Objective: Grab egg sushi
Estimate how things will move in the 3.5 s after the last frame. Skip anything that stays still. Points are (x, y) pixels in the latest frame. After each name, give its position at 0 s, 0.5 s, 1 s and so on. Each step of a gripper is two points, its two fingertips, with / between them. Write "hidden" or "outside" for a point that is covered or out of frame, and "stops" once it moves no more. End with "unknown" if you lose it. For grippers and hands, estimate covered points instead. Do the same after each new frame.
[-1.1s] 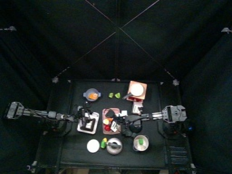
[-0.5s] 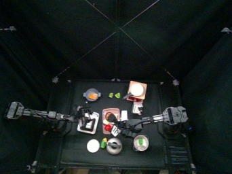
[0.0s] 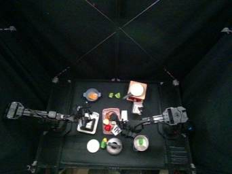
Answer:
yellow egg sushi: (113, 123) (113, 123) (114, 120) (113, 118) stops
robot's right gripper: (111, 131)/(115, 126) (109, 129)/(114, 124) (110, 126)/(116, 121) (111, 122)/(117, 117) stops

